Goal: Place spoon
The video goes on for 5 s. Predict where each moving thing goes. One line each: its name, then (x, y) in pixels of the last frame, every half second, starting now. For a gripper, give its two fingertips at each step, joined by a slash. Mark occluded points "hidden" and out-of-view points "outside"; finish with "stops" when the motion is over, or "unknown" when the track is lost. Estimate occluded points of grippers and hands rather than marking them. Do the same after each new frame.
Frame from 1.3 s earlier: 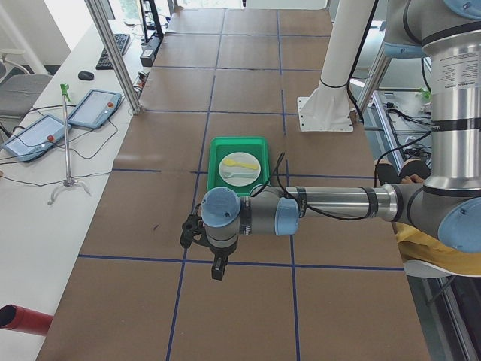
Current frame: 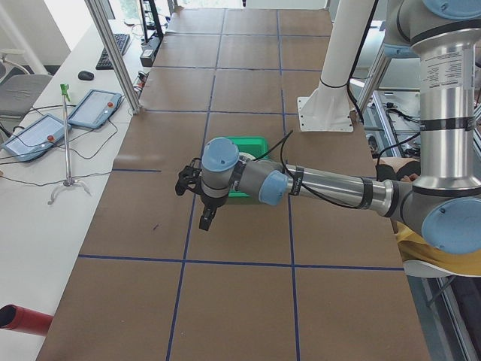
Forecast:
yellow plastic spoon: hidden hidden (240, 164) (240, 164) (240, 164) (240, 164) (240, 164) (240, 163) (240, 159) (239, 155) (239, 150)
black robot gripper: (203, 230)/(205, 227) (214, 200)/(215, 197) (224, 171)/(226, 168) (229, 167)/(230, 164) (233, 167)/(234, 164) (237, 168)/(237, 165) (237, 167)/(238, 165) (239, 166)/(239, 164) (239, 162)/(239, 160) (239, 158)/(239, 155) (238, 153)/(238, 150)

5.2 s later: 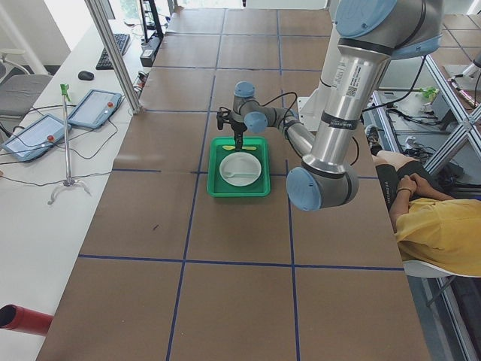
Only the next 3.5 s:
black robot gripper: (238, 151)/(238, 148) (227, 185)/(227, 182) (215, 219)/(216, 215) (214, 251)/(215, 247) (225, 281)/(226, 277) (229, 296)/(231, 291) stops

